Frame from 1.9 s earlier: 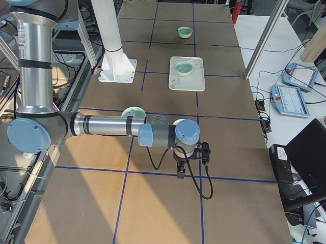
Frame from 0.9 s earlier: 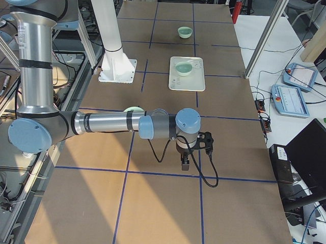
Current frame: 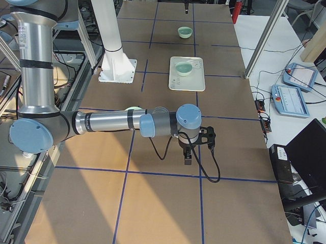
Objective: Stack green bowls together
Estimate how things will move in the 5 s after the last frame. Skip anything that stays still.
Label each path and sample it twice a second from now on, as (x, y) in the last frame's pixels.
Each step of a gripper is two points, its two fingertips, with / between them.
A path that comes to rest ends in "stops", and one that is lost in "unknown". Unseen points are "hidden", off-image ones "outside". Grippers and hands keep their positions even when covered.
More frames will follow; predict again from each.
green bowl: (185, 33) (185, 33) (185, 33) (185, 33) (185, 33) (190, 29) (197, 25) (198, 31) (197, 38) (195, 43) (192, 48)
robot's left gripper: (186, 11)/(186, 14) (185, 22)/(185, 26) (184, 26)/(185, 29) (184, 28)/(185, 31) (185, 30)/(185, 30) (186, 26)/(186, 26) (194, 23)/(194, 23) (195, 28)/(195, 28) (192, 36)/(192, 36) (190, 41)/(190, 41) (188, 44)/(188, 44)
robot's right gripper: (187, 143)/(188, 161) (187, 141)/(188, 159) (188, 140)/(188, 158) (188, 140)/(189, 158) (189, 140)/(189, 158) (191, 135)/(191, 152) (190, 135)/(190, 151) (189, 134)/(188, 149) (185, 132)/(185, 146) (183, 133)/(183, 145) (182, 138)/(182, 139)

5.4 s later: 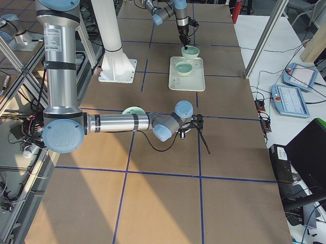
green bowl: (190, 52) (186, 60) (185, 63) (184, 66) hidden hidden (183, 67) stops
green bowl: (184, 125) (189, 117) hidden hidden hidden (190, 65) (184, 62) (184, 63) stops
robot's left gripper: (186, 49)/(186, 50) (182, 57)/(183, 57) (181, 58)/(182, 59) (181, 51)/(185, 55) (189, 36)/(192, 41) (196, 25)/(197, 30) (200, 14)/(200, 21) (201, 12)/(200, 18) (200, 12)/(200, 18) (200, 12)/(200, 18) (200, 10)/(199, 16)
robot's right gripper: (182, 132)/(182, 133) (188, 126)/(188, 126) (191, 120)/(191, 121) (199, 102)/(198, 102) (198, 82)/(198, 83) (189, 70)/(189, 71) (183, 66)/(183, 66) (184, 67)/(184, 67) (184, 66)/(184, 70) (189, 65)/(189, 75) (192, 76)/(194, 87)

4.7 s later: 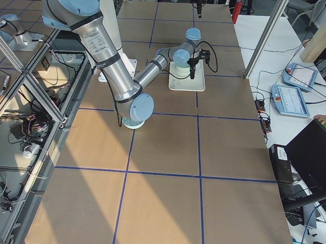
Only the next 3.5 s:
robot's left gripper: (200, 12)/(199, 18) (200, 7)/(199, 13) outside/(196, 4) outside outside stops
robot's right gripper: (192, 69)/(192, 79) (192, 85)/(195, 96) (190, 113)/(195, 126) (186, 143)/(190, 159) (186, 152)/(190, 170) (186, 155)/(188, 173) stops

